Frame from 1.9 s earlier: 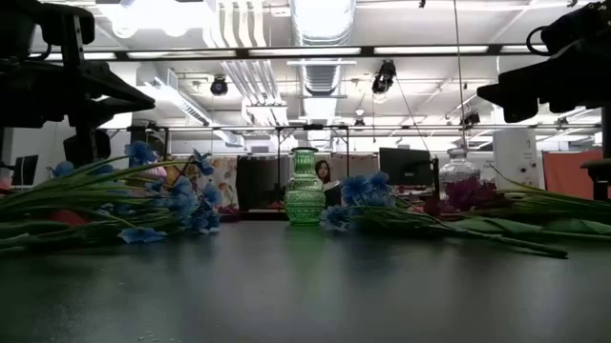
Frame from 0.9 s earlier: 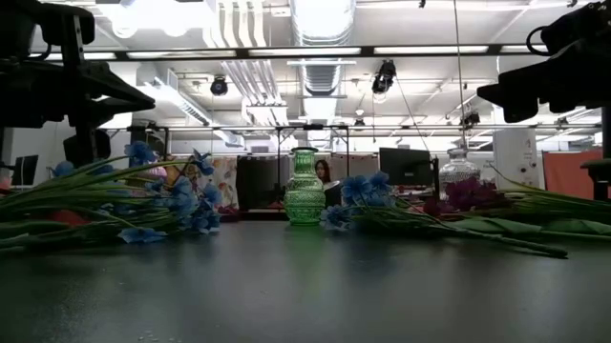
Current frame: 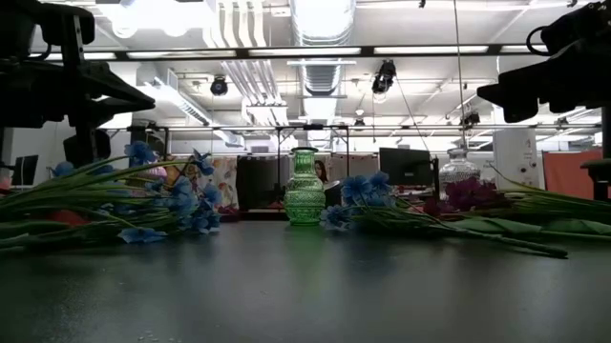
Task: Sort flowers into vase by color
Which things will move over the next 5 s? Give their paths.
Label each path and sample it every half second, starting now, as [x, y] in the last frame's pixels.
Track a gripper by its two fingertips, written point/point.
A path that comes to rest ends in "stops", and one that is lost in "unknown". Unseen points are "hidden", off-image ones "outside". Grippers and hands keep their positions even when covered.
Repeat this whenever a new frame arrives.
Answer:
left gripper: [155, 101]/[154, 106] [155, 101]/[154, 106] [157, 96]/[156, 102] [157, 93]/[157, 99] outside outside [142, 2]/[137, 7] [169, 6]/[165, 12] [210, 6]/[207, 11] [203, 18]/[202, 24] [202, 27]/[200, 34]
right gripper: [477, 90]/[477, 94] [477, 90]/[477, 94] [492, 77]/[477, 96] [492, 61]/[476, 92] [474, 66]/[467, 99] [452, 90]/[456, 118] [419, 132]/[433, 149] [390, 165]/[409, 174] [370, 207]/[396, 205] [355, 214]/[379, 209] [359, 228]/[378, 223]

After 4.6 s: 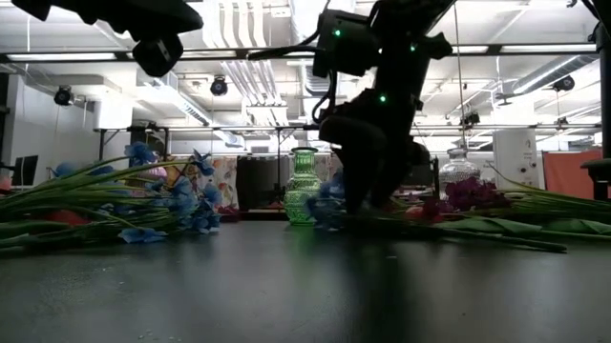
blue flower bunch: [393, 214] [397, 215] [397, 213] [322, 112] [320, 19] [326, 48] [321, 73] [319, 109] [320, 119] stops
left gripper: [201, 20]/[200, 27] [202, 29]/[200, 35] [214, 31]/[212, 39] [217, 22]/[215, 29] [215, 24]/[213, 31] [216, 24]/[214, 31] [216, 24]/[214, 31] [217, 25]/[215, 32] [224, 55]/[221, 63] [209, 67]/[204, 72] [176, 70]/[170, 76]
right gripper: [351, 215]/[375, 210] [361, 232]/[378, 227] [364, 232]/[370, 229] [300, 114]/[306, 118] [314, 13]/[316, 21] [320, 34]/[322, 42] [310, 55]/[312, 63] [307, 83]/[314, 92] [323, 89]/[341, 100] [345, 86]/[363, 99] [400, 85]/[414, 103]

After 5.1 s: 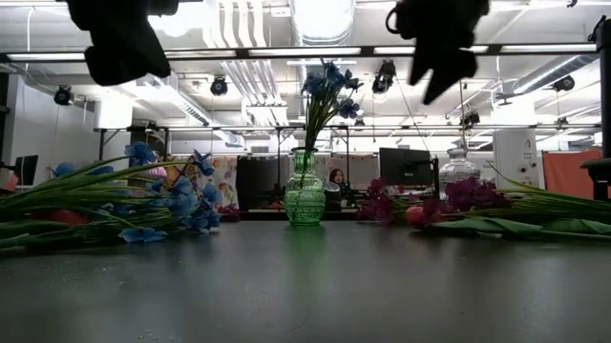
red tulip: [506, 225] [506, 225] [506, 225] [500, 226] [489, 227] [473, 213] [431, 132] [389, 51] [368, 19] [381, 14] [434, 24]
right gripper: [411, 85]/[425, 104] [520, 126]/[528, 139] [552, 182]/[563, 189] [541, 213]/[552, 219] [532, 231]/[541, 234] [512, 226]/[519, 227] [446, 130]/[452, 134] [381, 34]/[384, 41] outside outside [434, 13]/[432, 21]

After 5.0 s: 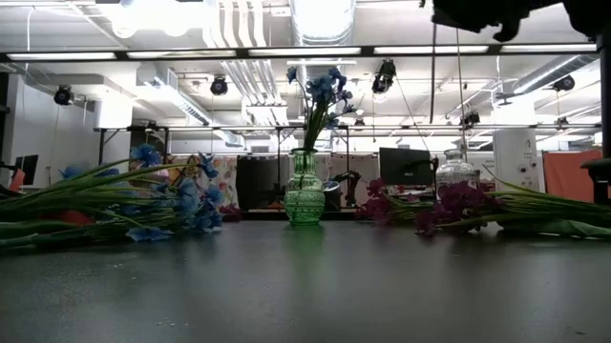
red tulip: [434, 24] [449, 45] [450, 70] [451, 88] [456, 100] [458, 101] [466, 99] stops
purple flower bunch: [515, 208] [515, 208] [515, 208] [515, 208] [515, 208] [515, 208] [515, 208] [515, 208] [515, 208] [515, 208] [509, 164]
right gripper: [434, 13]/[432, 21] [448, 33]/[447, 40] [449, 53]/[447, 60] [445, 67]/[441, 74] [442, 80]/[442, 88] [438, 95]/[453, 106] [441, 108]/[459, 124] [460, 140]/[475, 155] [564, 198]/[572, 206] outside outside

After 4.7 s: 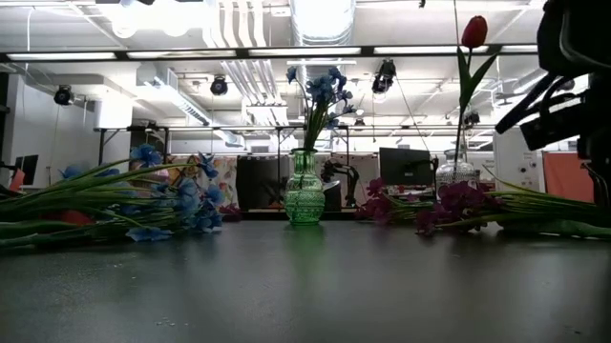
purple flower bunch: [515, 208] [505, 135] [496, 63] [465, 4] [365, 3] [356, 3] [308, 3] [212, 20] [169, 46] [162, 51] [163, 55]
left gripper: outside outside outside outside outside outside outside outside [172, 48]/[167, 53] [164, 54]/[159, 59] [165, 58]/[160, 63]

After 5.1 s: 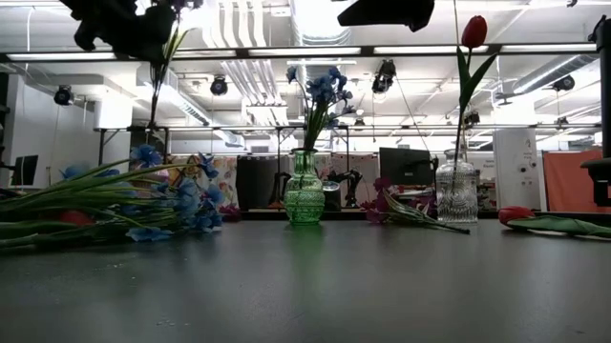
purple flower bunch: [163, 55] [163, 77] [163, 98] [162, 111] stops
blue flower bunch: [127, 197] [127, 197] [127, 197] [127, 197] [127, 197] [127, 197] [127, 197] [127, 197] [127, 197] [125, 198] [140, 197]
left gripper: [165, 59]/[160, 64] [168, 69]/[157, 74] [171, 78]/[154, 84] [154, 91]/[132, 97] [127, 99]/[107, 110] [82, 91]/[69, 112] outside outside outside outside outside
right gripper: [340, 0]/[338, 21] [340, 0]/[338, 22] [340, 0]/[339, 22] [337, 0]/[340, 26] [348, 12]/[353, 38] [367, 13]/[369, 42] [381, 17]/[382, 50] [406, 27]/[401, 65] [445, 48]/[439, 86] [465, 59]/[461, 96] [459, 51]/[457, 90]

